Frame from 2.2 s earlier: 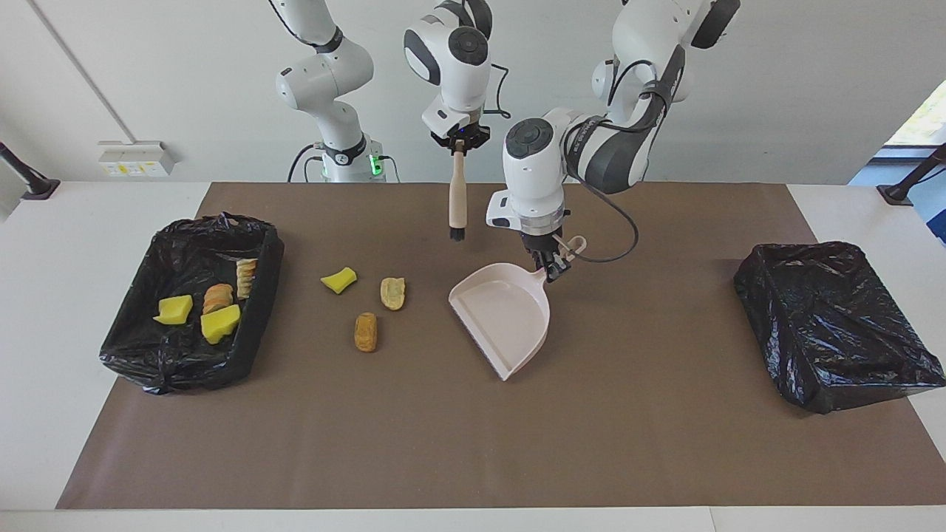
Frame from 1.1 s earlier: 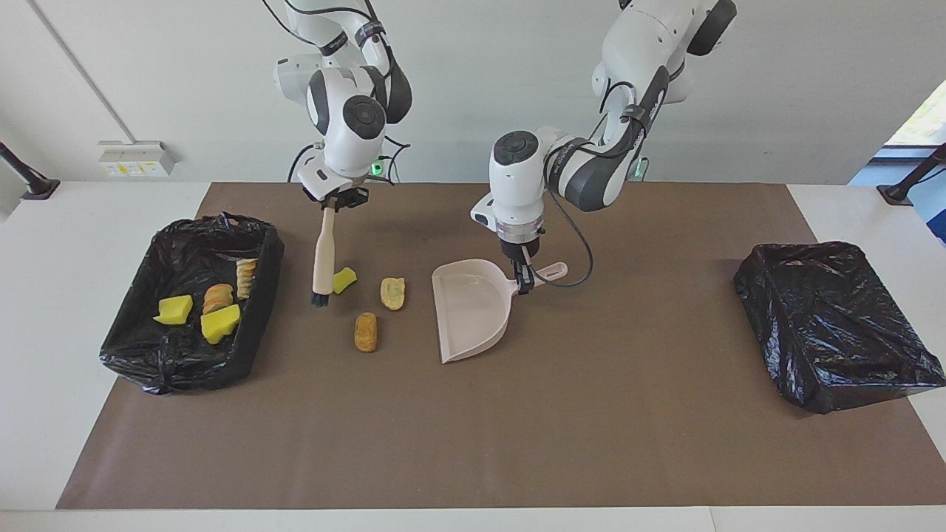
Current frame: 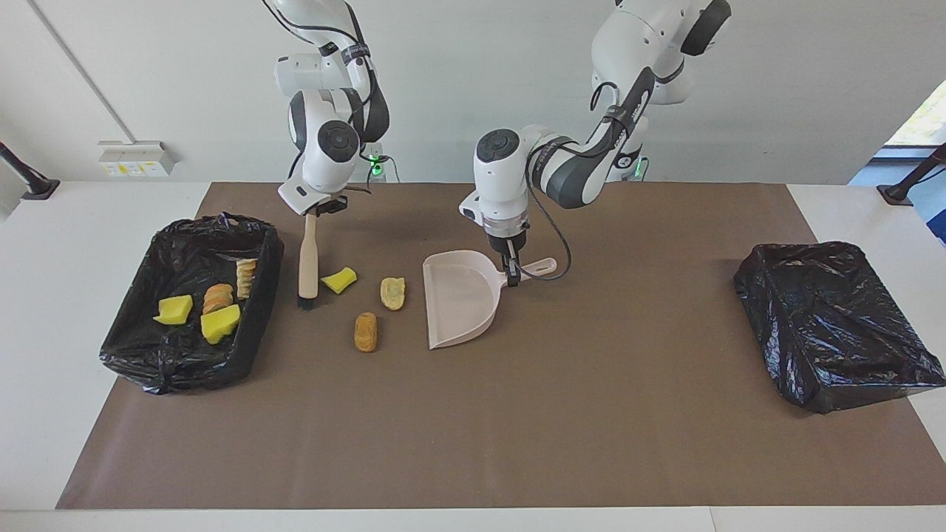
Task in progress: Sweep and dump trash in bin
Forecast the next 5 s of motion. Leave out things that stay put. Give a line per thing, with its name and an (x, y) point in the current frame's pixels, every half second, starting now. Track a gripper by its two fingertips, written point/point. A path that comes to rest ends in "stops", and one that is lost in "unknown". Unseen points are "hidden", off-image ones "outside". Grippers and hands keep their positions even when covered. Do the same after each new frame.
wooden-handled brush: (309, 260) (372, 266) (409, 264) (423, 263) (364, 280) (335, 305) (360, 294) (420, 261) (426, 257) (431, 254) (404, 248)
pink dustpan: (466, 296) (470, 294) (470, 294) (470, 294) (476, 294) (481, 294) (484, 293) (485, 293) (485, 293) (485, 293) (515, 293)
yellow sponge piece: (340, 279) (389, 270) (428, 271) (455, 273) (459, 273) (463, 273) (473, 271) (490, 270) (494, 273) (497, 276) (528, 279)
small croissant: (392, 293) (392, 293) (425, 296) (440, 294) (435, 295) (432, 295) (445, 292) (467, 281) (471, 281) (475, 281) (505, 283)
brown bread roll: (365, 332) (365, 332) (365, 332) (365, 332) (365, 332) (367, 332) (389, 320) (447, 289) (452, 287) (456, 287) (485, 286)
robot's left gripper: (511, 274)/(514, 285) (514, 273)/(516, 284) (514, 273)/(516, 284) (515, 272)/(518, 282) (518, 269)/(522, 278) (523, 266)/(528, 275) (527, 263)/(532, 272) (528, 262)/(533, 271) (525, 264)/(530, 273) (529, 271)/(533, 280) (564, 274)/(567, 285)
robot's right gripper: (327, 216)/(337, 216) (377, 223)/(387, 223) (424, 218)/(433, 218) (413, 205)/(422, 204) (340, 229)/(350, 227) (302, 272)/(313, 269) (343, 250)/(353, 247) (400, 220)/(410, 217) (417, 212)/(427, 209) (391, 218)/(401, 215) (372, 199)/(383, 198)

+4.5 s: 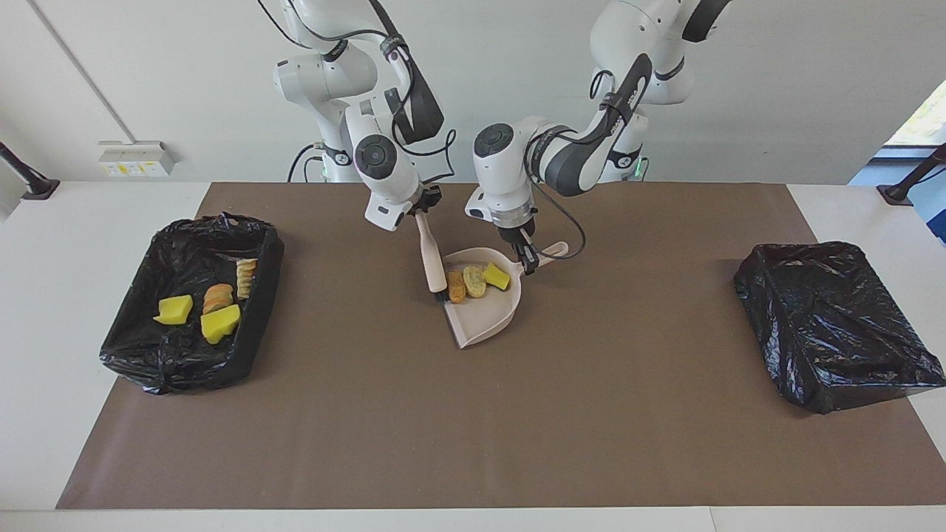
wooden-handled brush: (432, 254) (404, 248) (399, 239) (458, 219) (479, 219) stops
pink dustpan: (485, 293) (515, 293) (556, 292) (679, 284) (811, 286) (887, 286) (911, 283) (928, 277) (939, 270) (943, 259) (943, 255)
yellow sponge piece: (497, 276) (527, 279) (569, 280) (691, 273) (820, 273) (901, 275) (920, 274) (911, 274) (918, 268) (925, 258) (895, 270)
small croissant: (475, 281) (504, 283) (545, 282) (666, 273) (793, 274) (865, 275) (869, 275) (823, 285) stops
brown bread roll: (455, 287) (484, 286) (524, 282) (645, 272) (771, 274) (837, 273) (835, 269) (781, 264) stops
robot's left gripper: (529, 271)/(533, 280) (562, 274)/(566, 285) (626, 270)/(631, 281) (739, 264)/(747, 276) (877, 249)/(891, 260) outside outside outside outside outside outside
robot's right gripper: (392, 218)/(402, 215) (372, 199)/(383, 198) (412, 178)/(423, 177) (461, 171)/(471, 170) (471, 179)/(481, 178) (478, 185)/(487, 185) (477, 186)/(486, 186) (476, 187)/(486, 186) (470, 189)/(495, 188) (452, 216)/(487, 215) (394, 253)/(436, 255)

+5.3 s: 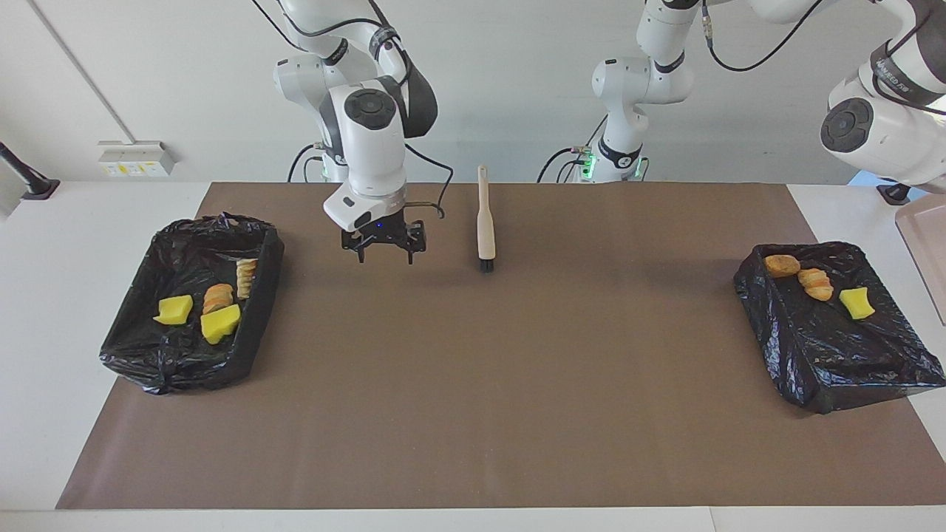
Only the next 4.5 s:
pink dustpan: (943, 253) (883, 258) (707, 288) (596, 306) (536, 328) (506, 342) (492, 346) stops
robot's left gripper: outside (907, 213)/(922, 224) (739, 239)/(754, 248) (580, 255)/(594, 259) (503, 289)/(517, 289) (489, 295)/(506, 296) (502, 278)/(545, 285) (571, 269)/(617, 270) (662, 220)/(713, 225) (713, 165)/(771, 169)
robot's right gripper: (362, 260)/(407, 261) (262, 245)/(315, 247) (216, 181)/(269, 184) (216, 178)/(268, 181) (218, 177)/(270, 178) (216, 186)/(269, 186) stops

